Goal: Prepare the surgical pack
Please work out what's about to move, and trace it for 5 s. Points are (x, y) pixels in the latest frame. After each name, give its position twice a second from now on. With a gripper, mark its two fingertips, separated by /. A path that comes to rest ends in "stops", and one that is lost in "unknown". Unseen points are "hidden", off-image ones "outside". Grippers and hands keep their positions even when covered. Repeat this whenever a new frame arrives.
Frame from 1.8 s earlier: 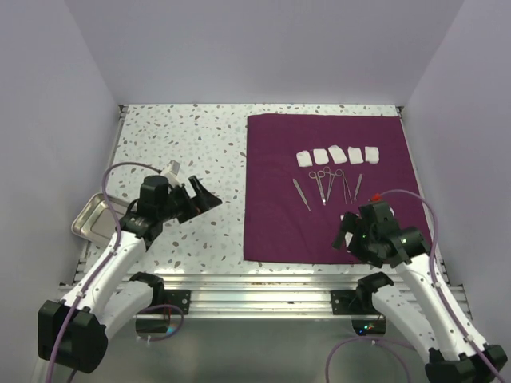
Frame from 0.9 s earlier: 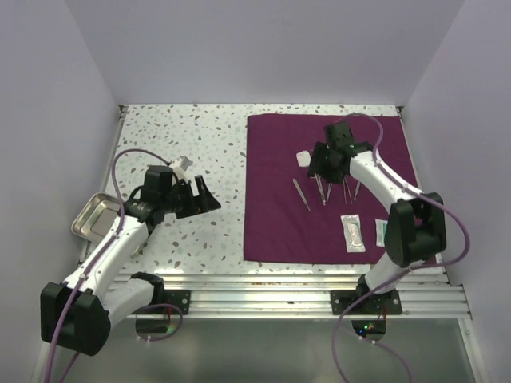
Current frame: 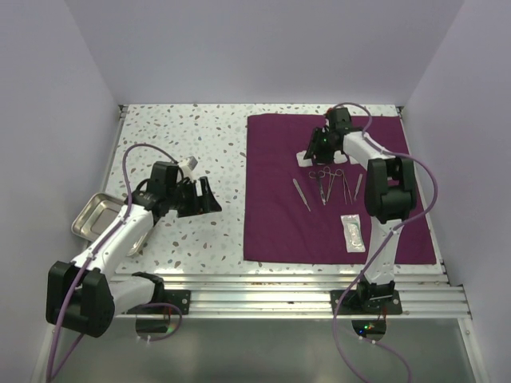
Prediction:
white gauze pad: (304, 159) (304, 159) (304, 159) (303, 156) (310, 154) (312, 150) (317, 148) (318, 151) (319, 155) stops
robot's right gripper: (305, 158)/(314, 161) (305, 162)/(314, 165) (306, 162)/(312, 164) (308, 158)/(308, 158) (313, 156)/(313, 156) (314, 153)/(314, 153) (319, 149)/(319, 149) (320, 149)/(320, 149) (322, 157)/(322, 157) (323, 160)/(324, 161) (321, 162)/(328, 164)

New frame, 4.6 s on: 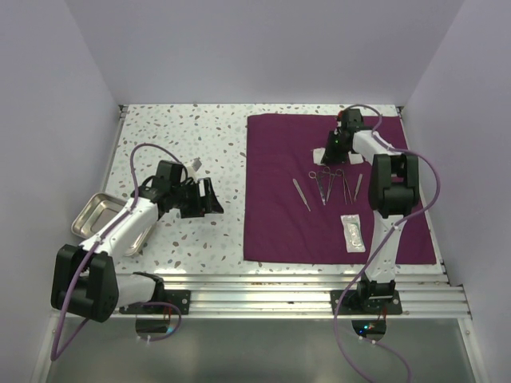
robot's right gripper: (322, 162)/(325, 163) (322, 162)/(329, 164) (325, 160)/(333, 163) (323, 160)/(330, 162) (323, 161)/(329, 163) (326, 161)/(326, 161) (329, 154)/(329, 154) (326, 154)/(328, 154) (322, 153)/(332, 156) (320, 155)/(330, 159) (320, 158)/(330, 161)

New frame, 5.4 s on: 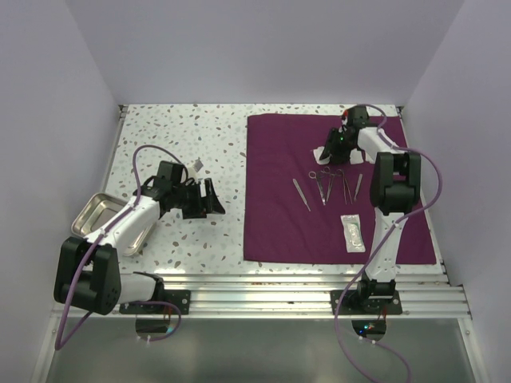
white gauze pad: (322, 155) (322, 155) (322, 155) (325, 145) (329, 146) (332, 151) (334, 148) (335, 150) stops
white gauze pad: (322, 156) (322, 156) (322, 156) (325, 147) (329, 148) (332, 152) (334, 150) (335, 151) stops
robot's right gripper: (321, 159)/(330, 163) (323, 159)/(332, 163) (325, 160)/(329, 162) (328, 149)/(328, 149) (332, 149)/(332, 149) (339, 155)/(339, 155) (339, 154)/(339, 154) (341, 150)/(341, 150) (340, 156)/(340, 156) (342, 155)/(343, 155) (339, 156)/(347, 160)

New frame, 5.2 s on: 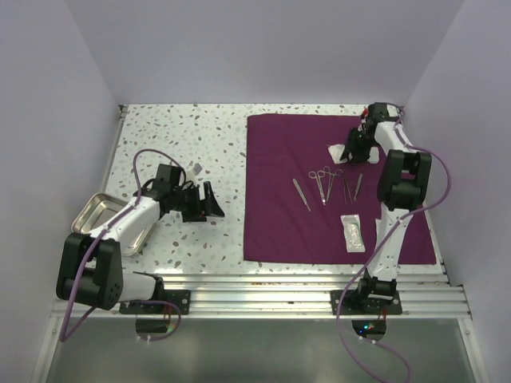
white gauze pad: (336, 153) (336, 153) (336, 153) (336, 153) (336, 153) (329, 151) (287, 154) (258, 179) (247, 191) (218, 193) (188, 195)
white gauze pad: (336, 154) (336, 154) (336, 154) (336, 154) (336, 154) (329, 152) (287, 154) (258, 179) (247, 191) (218, 194) (188, 196)
white gauze pad: (338, 155) (338, 155) (338, 155) (338, 155) (338, 155) (330, 153) (287, 155) (258, 180) (247, 192) (218, 194) (188, 196)
robot's left gripper: (207, 218)/(223, 214) (207, 219)/(223, 214) (207, 219)/(223, 214) (207, 219)/(223, 214) (207, 219)/(223, 214) (215, 210)/(230, 202) (223, 193)/(234, 182) (239, 197)/(241, 180) (248, 198)/(248, 178) (248, 193)/(247, 189) (220, 187)/(220, 187)
robot's right gripper: (341, 160)/(350, 163) (338, 157)/(347, 162) (338, 156)/(345, 161) (340, 155)/(347, 160) (341, 156)/(344, 159) (338, 153)/(338, 153) (286, 154)/(286, 154) (262, 179)/(262, 179) (252, 189)/(253, 189) (252, 193)/(252, 193) (256, 191)/(271, 193)

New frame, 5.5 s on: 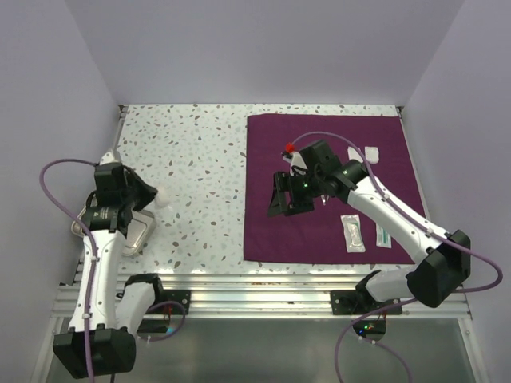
white gauze pad: (160, 196) (130, 215) (138, 225) stops
white gauze pad: (160, 197) (130, 215) (138, 225) stops
white gauze pad: (160, 197) (130, 215) (138, 225) stops
robot's left gripper: (155, 190)/(155, 190) (122, 208)/(122, 208) (131, 220)/(131, 220) (135, 223)/(135, 223) (125, 240)/(133, 222) (127, 214)/(145, 198) (170, 183)/(190, 178) (199, 187)/(216, 187) stops
robot's right gripper: (268, 214)/(284, 213) (271, 216)/(287, 213) (274, 216)/(290, 212) (274, 215)/(290, 212) (273, 209)/(289, 208) (293, 169)/(310, 175) (326, 152)/(337, 163) (347, 159)/(353, 169) (357, 157)/(361, 165) (354, 157)/(358, 165) (355, 155)/(357, 162)

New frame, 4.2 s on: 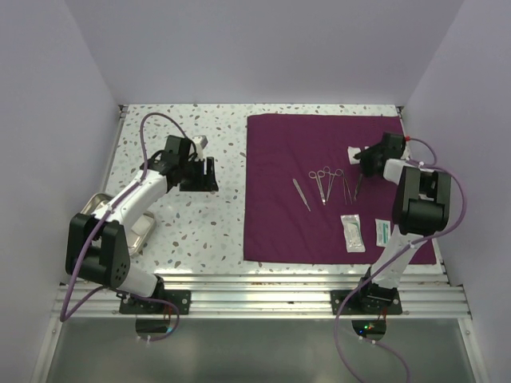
white gauze pad: (355, 156) (355, 155) (354, 153) (354, 151) (357, 150) (362, 150) (367, 150) (368, 151) (370, 144) (370, 149) (370, 152)
robot's right gripper: (355, 157)/(359, 166) (354, 155)/(357, 163) (356, 158)/(356, 160) (357, 152)/(357, 152) (363, 140)/(363, 140) (375, 140)/(375, 140) (370, 152)/(370, 152) (370, 153)/(370, 153) (375, 141)/(375, 141) (373, 150)/(373, 150) (372, 153)/(372, 155)

